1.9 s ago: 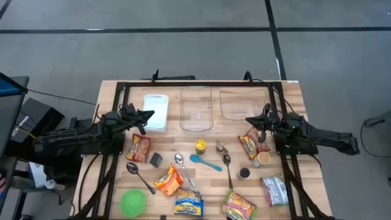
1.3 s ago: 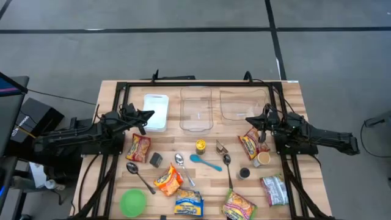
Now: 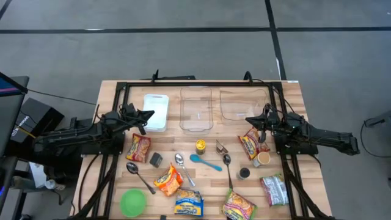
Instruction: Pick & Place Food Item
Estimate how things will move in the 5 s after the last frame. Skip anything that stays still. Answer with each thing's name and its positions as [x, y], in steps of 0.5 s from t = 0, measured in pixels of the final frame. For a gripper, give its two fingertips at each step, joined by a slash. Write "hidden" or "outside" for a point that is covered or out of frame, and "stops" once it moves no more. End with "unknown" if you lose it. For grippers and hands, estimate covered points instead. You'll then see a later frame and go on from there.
robot's left gripper: [154, 111]/[154, 111] [154, 111]/[154, 111] [154, 111]/[154, 111] [154, 111]/[154, 111] [154, 111]/[154, 111] [154, 111]/[154, 111] [153, 108]/[153, 108] [140, 98]/[140, 98] stops
robot's right gripper: [245, 119]/[245, 119] [245, 119]/[245, 119] [245, 119]/[245, 119] [245, 119]/[245, 119] [245, 119]/[245, 119] [245, 119]/[245, 119] [245, 119]/[245, 119] [245, 119]/[245, 119] [260, 107]/[260, 107] [269, 101]/[269, 101] [264, 103]/[264, 103]

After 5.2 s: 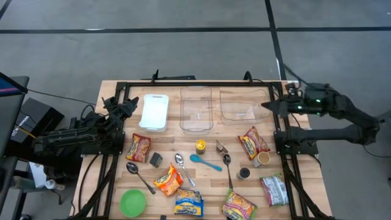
small brown packet: [221, 148] [221, 148] [221, 148] hidden [221, 148] [221, 148] [221, 148] [221, 148] [222, 147] [223, 144] [225, 139]
robot's right gripper: [260, 105]/[260, 105] [245, 130]/[245, 130] [226, 144]/[226, 144] [224, 145]/[224, 145] [224, 143]/[224, 143] [222, 144]/[225, 141] [220, 147]/[224, 142] [219, 146]/[222, 142] [220, 144]/[221, 143] [222, 143]/[222, 143] [228, 133]/[228, 133]

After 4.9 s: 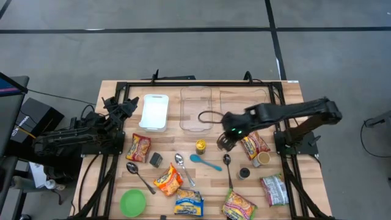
small brown packet: [224, 142] [229, 127] [233, 113] [233, 104] [230, 111] stops
robot's right gripper: [226, 138]/[226, 138] [239, 108]/[239, 108] [241, 94]/[241, 94] [234, 98]/[234, 98] [230, 105]/[230, 105] [229, 106]/[229, 106] [228, 107]/[231, 106] [230, 110]/[237, 107] [234, 108]/[240, 105] [238, 109]/[244, 106] [238, 129]/[242, 124]

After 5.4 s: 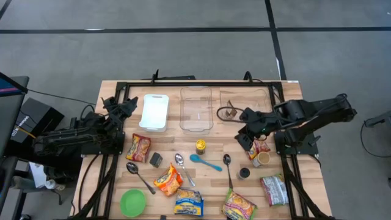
robot's left gripper: [138, 97]/[138, 97] [128, 97]/[128, 97] [148, 116]/[148, 116] [172, 163]/[172, 163] [164, 174]/[164, 174] [166, 170]/[166, 170] [156, 159]/[156, 159] [152, 157]/[152, 157] [150, 156]/[152, 157] [149, 155]/[157, 159] [149, 158]/[158, 162]
robot's right gripper: [235, 137]/[238, 133] [234, 136]/[236, 132] [234, 135]/[236, 131] [233, 134]/[236, 131] [233, 131]/[235, 127] [232, 127]/[235, 123] stops

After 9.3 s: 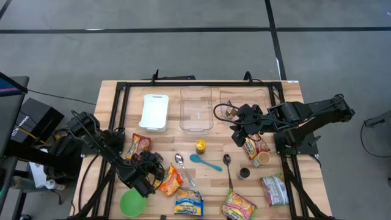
dark green box: [156, 160] [158, 157] [159, 155] [168, 141] [184, 140] [196, 145] [195, 153] [195, 155] [198, 151] [199, 150] [202, 150]
robot's left gripper: [155, 161]/[159, 163] [156, 162]/[160, 164] [160, 156]/[163, 160] [171, 140]/[171, 144] [190, 136]/[190, 140] [199, 149]/[199, 153] [195, 156]/[195, 160] [196, 155]/[196, 160] [199, 151]/[199, 156] [200, 149]/[200, 154] [204, 150]/[204, 154]
robot's right gripper: [230, 127]/[233, 123] [230, 126]/[233, 122] [230, 123]/[233, 119] [230, 126]/[233, 122] [232, 126]/[235, 122] [231, 133]/[232, 129] [217, 145]/[218, 140] [210, 152]/[210, 147] [207, 148]/[207, 142] [205, 149]/[206, 139] [205, 148]/[206, 138]

